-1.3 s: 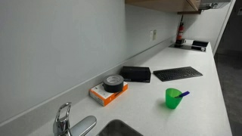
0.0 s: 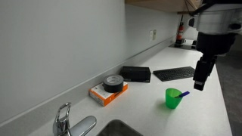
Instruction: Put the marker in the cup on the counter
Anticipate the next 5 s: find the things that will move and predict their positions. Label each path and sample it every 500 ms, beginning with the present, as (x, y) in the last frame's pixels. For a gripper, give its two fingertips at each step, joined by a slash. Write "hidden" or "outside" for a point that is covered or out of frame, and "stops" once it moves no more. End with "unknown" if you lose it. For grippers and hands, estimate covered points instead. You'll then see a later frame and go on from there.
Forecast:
blue-capped marker: (179, 96) (179, 96) (179, 96) (179, 96) (179, 96) (178, 90) (178, 84) (175, 82) (164, 91) (155, 101) (151, 110)
green plastic cup: (173, 98) (173, 98) (173, 98) (173, 98) (173, 98) (173, 96) (174, 94) stops
black robot gripper: (198, 90)/(201, 83) (194, 90)/(201, 81) (189, 90)/(201, 79) (188, 93)/(201, 82) (186, 95)/(200, 85) (185, 90)/(195, 83) (183, 85)/(190, 81) (180, 83)/(184, 81) (169, 94)/(172, 92) (159, 104)/(163, 101) (153, 108)/(162, 101)

